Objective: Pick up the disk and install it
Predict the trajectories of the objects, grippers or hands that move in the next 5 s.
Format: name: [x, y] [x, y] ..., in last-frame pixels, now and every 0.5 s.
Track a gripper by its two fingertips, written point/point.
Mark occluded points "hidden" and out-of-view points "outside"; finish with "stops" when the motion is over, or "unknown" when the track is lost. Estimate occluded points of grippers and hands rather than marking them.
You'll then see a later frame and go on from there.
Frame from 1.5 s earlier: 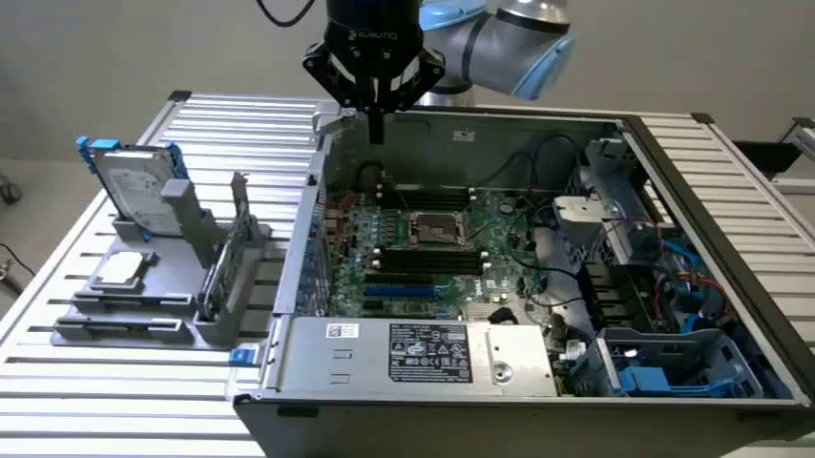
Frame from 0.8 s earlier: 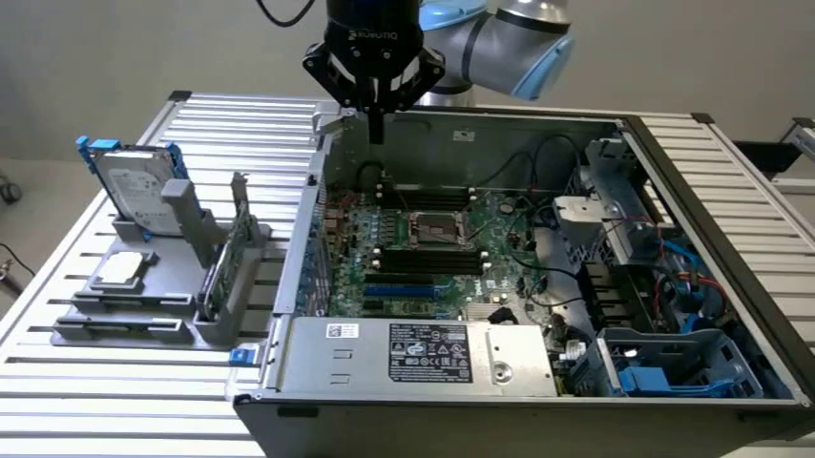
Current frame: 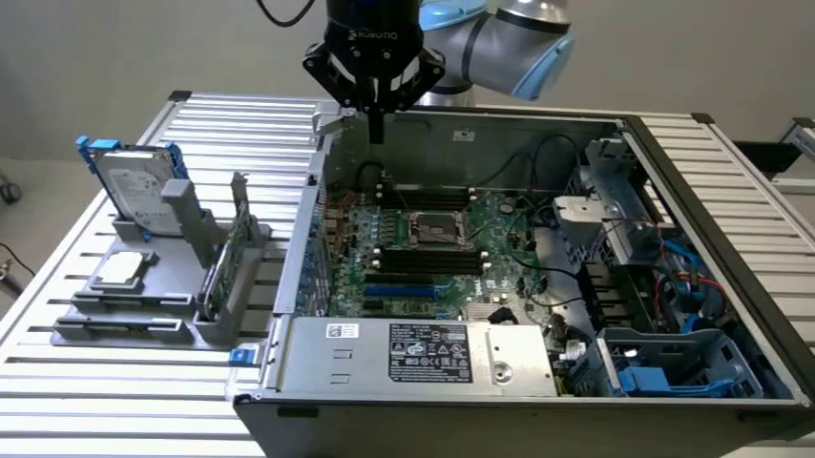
gripper: [381, 146]/[381, 146] [372, 146]/[372, 146] [351, 145]/[351, 145] [330, 145]/[329, 144] [308, 142]/[308, 142] [288, 139]/[287, 139] [267, 135]/[267, 135] [247, 132]/[247, 132] [227, 131]/[227, 131] [207, 131]/[206, 131] [187, 130]/[186, 130]

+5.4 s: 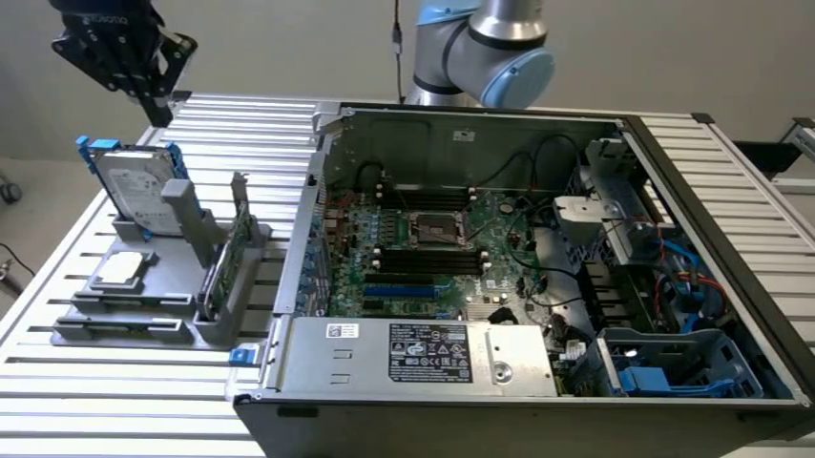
gripper: [170, 130]/[170, 130] [150, 129]/[149, 129] [129, 129]/[129, 129] [110, 127]/[110, 127] [98, 122]/[97, 122] stops

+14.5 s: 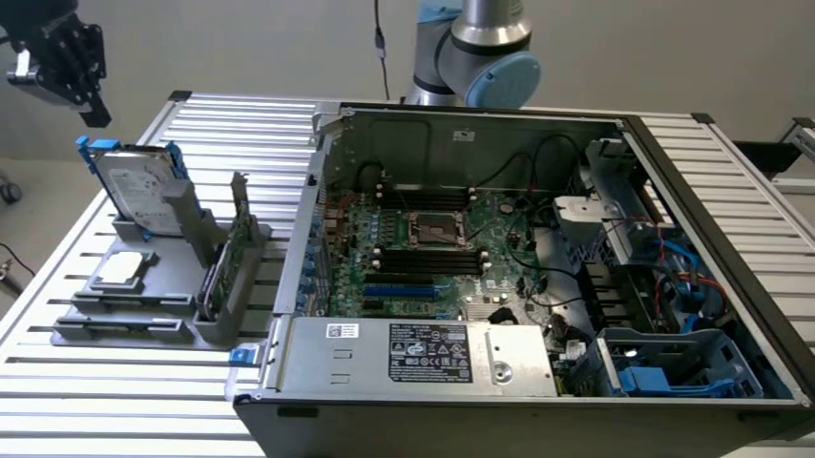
gripper: [105, 129]/[104, 131] [108, 124]/[99, 137] [110, 124]/[96, 143] [112, 130]/[98, 150] [115, 134]/[99, 157] [118, 140]/[102, 164] [120, 146]/[105, 170] [123, 152]/[108, 175] stops

